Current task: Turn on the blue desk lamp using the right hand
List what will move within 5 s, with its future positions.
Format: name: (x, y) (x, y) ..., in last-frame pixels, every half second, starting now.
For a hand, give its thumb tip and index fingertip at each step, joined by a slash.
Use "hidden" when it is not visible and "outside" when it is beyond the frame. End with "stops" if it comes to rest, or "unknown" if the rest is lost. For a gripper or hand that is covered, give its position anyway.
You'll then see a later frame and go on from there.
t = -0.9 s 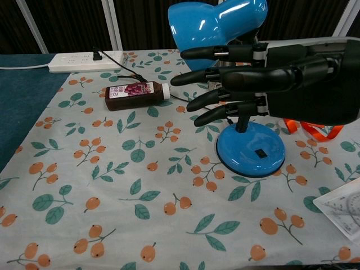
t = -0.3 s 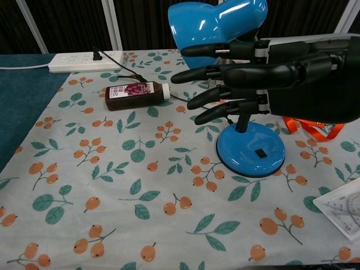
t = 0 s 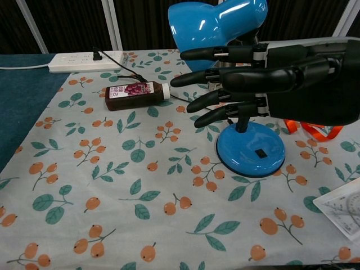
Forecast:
right robot hand: (223, 82)/(181, 56) (227, 100)/(184, 67) (301, 172)/(219, 113) (313, 180)/(256, 133) (315, 192)/(264, 143) (311, 194)/(262, 146) (309, 195)/(260, 148) (308, 196)/(260, 153) (307, 188)/(260, 141) (308, 157)/(267, 105) outside

